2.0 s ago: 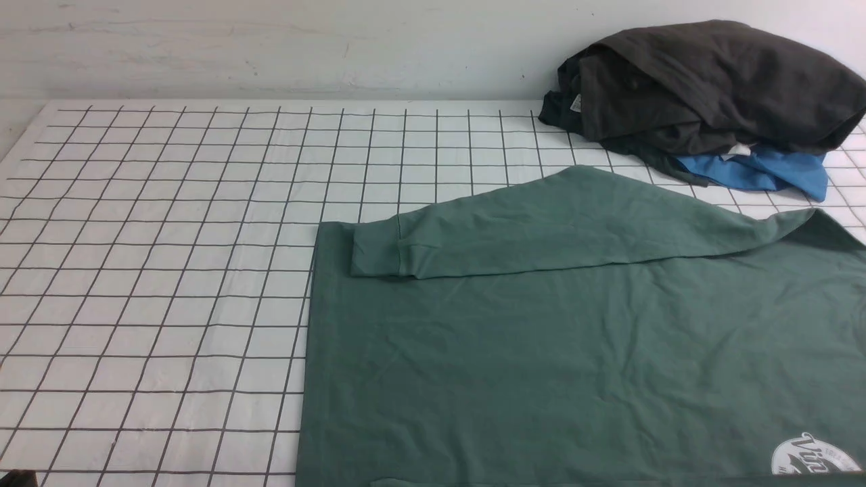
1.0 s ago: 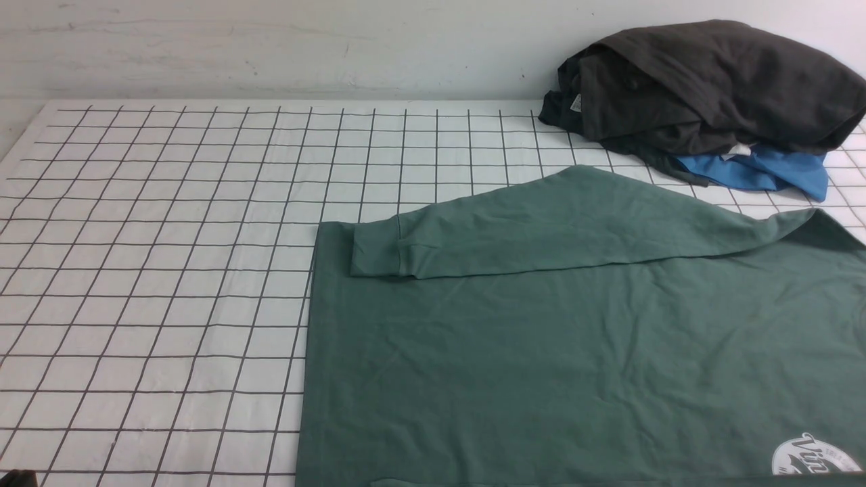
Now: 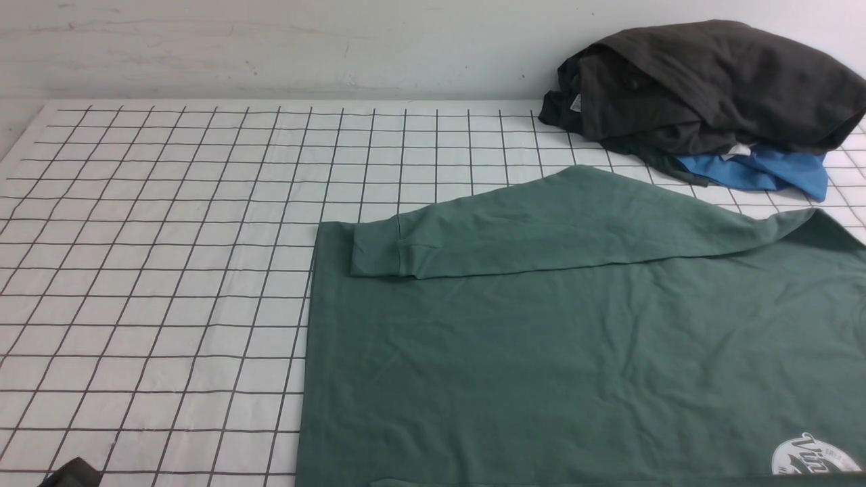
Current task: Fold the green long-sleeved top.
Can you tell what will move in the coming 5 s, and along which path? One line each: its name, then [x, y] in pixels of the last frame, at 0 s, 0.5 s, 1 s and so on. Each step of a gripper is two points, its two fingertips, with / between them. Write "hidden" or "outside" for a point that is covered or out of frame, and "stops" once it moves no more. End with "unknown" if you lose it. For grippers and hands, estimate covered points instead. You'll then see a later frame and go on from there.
robot's left gripper: [84, 476]/[84, 476] [95, 452]/[95, 452] [103, 408]/[103, 408] outside [318, 486]/outside outside outside [346, 331]/[348, 333] [327, 319]/[353, 333] [339, 235]/[382, 247] [373, 264]/[385, 266]
robot's right gripper: outside outside outside [815, 326]/[815, 326] [807, 453]/[807, 453] [806, 452]/[806, 452] [803, 445]/[803, 445] [802, 441]/[802, 441] [844, 415]/[844, 415] [806, 319]/[806, 319] [792, 325]/[792, 325]

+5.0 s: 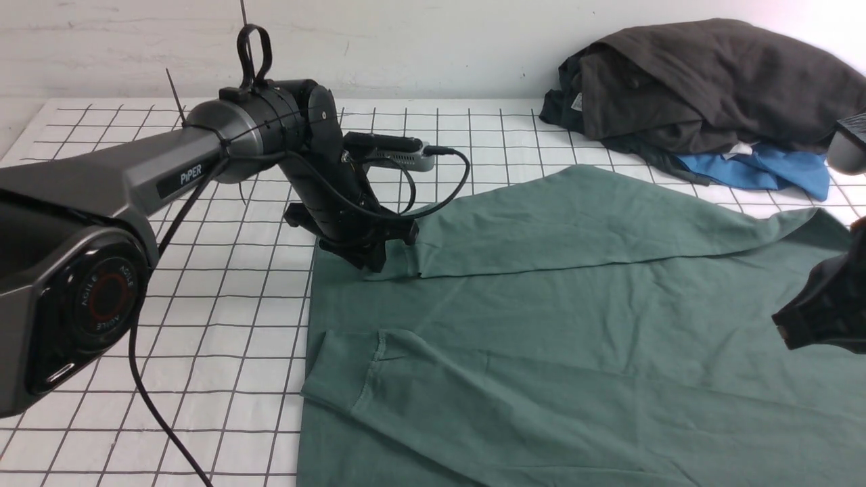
green long-sleeved top: [586, 345] [583, 349] [579, 354] [579, 354] [579, 354] [579, 354] [579, 354] [579, 354] [572, 356] [556, 358] [548, 360]
robot's left gripper: [373, 264]/[385, 266] [359, 298]/[359, 298] [306, 423]/[322, 429] outside outside outside outside outside outside outside outside
robot's right gripper: [792, 325]/[792, 325] [789, 339]/[789, 339] [773, 334]/[773, 334] [740, 372]/[740, 372] [711, 395]/[711, 395] [710, 394]/[710, 394] [710, 393]/[710, 393] [710, 392]/[710, 392] [709, 390]/[709, 390] [720, 394]/[720, 394] outside/[772, 437]

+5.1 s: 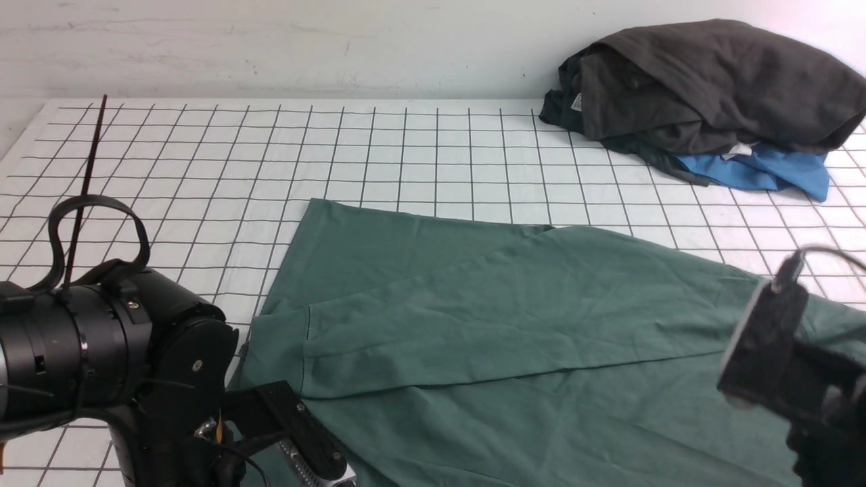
green long-sleeved top: [548, 360] [548, 360] [546, 351] [542, 336] [538, 321] [540, 307] [549, 295] [555, 295] stops
robot's left gripper: outside outside outside outside [228, 246]/[229, 247] [273, 187]/[274, 187] [292, 187]/[293, 188] [285, 172]/[305, 185] [257, 115]/[294, 132] [285, 158]/[285, 158] [285, 158]/[285, 158]
robot's right gripper: outside/[803, 471] outside outside [806, 473]/[806, 470] [780, 286]/[782, 283] [733, 234]/[734, 232] [740, 225]/[742, 223] [723, 223]/[738, 213] [688, 208]/[720, 199] [598, 284]/[606, 279] [653, 191]/[660, 188]

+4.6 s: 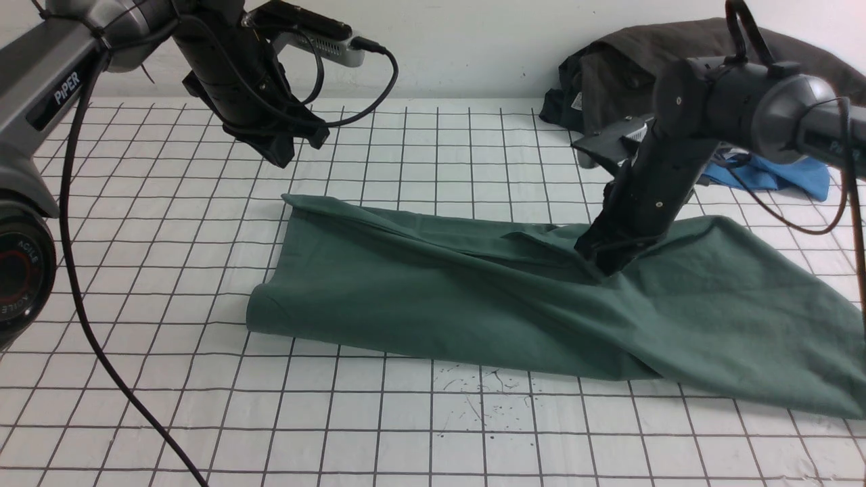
green long-sleeved top: [556, 302] [556, 302] [556, 302] [557, 300] [557, 298] [558, 298] [558, 298] [558, 298] [558, 299] [554, 303] [542, 315]
robot's left gripper: [285, 158]/[285, 158] [285, 158]/[285, 158] [285, 158]/[285, 158] [285, 158]/[285, 158] [280, 145]/[280, 145] [228, 306]/[228, 306] [246, 312]/[263, 318] [237, 311]/[296, 321] [285, 320]/[293, 321] [286, 318]/[289, 319] [259, 345]/[262, 346]
robot's right gripper: [606, 268]/[612, 264] [668, 187]/[674, 184] [643, 276]/[649, 273] [620, 234]/[627, 232] [694, 182]/[701, 180] [809, 157]/[819, 155] [849, 236]/[863, 234] outside outside outside outside

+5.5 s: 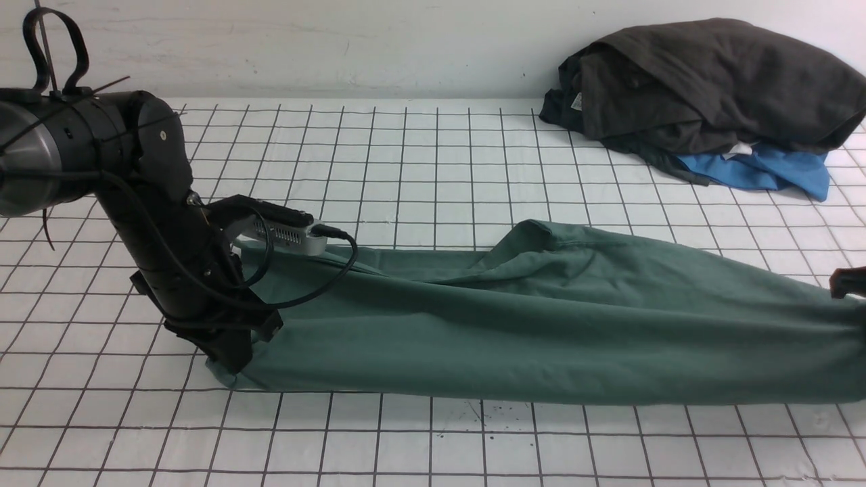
green long-sleeved top: [530, 326] [528, 333] [528, 333] [513, 330] [499, 327] [481, 329] [467, 335] stops
robot's left gripper: [232, 362]/[236, 364] [186, 270]/[229, 288] [178, 247]/[223, 264] [176, 238]/[213, 253] [166, 209]/[182, 216] [77, 163]/[91, 170] [107, 216]/[121, 222] [315, 314]/[323, 320] [311, 341]/[320, 346] [132, 349]/[146, 357] outside
robot's right gripper: outside outside [846, 361]/outside outside [689, 139]/[696, 137] [343, 247]/[350, 245] [335, 245]/[377, 230] [598, 256]/[604, 253] [683, 247]/[684, 247] [811, 162]/[811, 162] outside

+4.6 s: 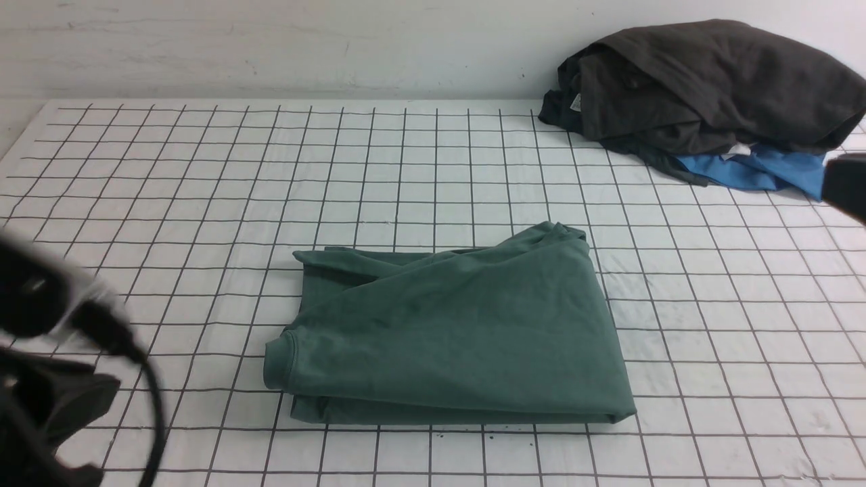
robot's left gripper: [93, 380]/[108, 388] outside outside outside outside outside outside outside outside [18, 486]/outside [18, 486]/outside
robot's right gripper: [835, 174]/[835, 174] outside outside outside outside outside stops

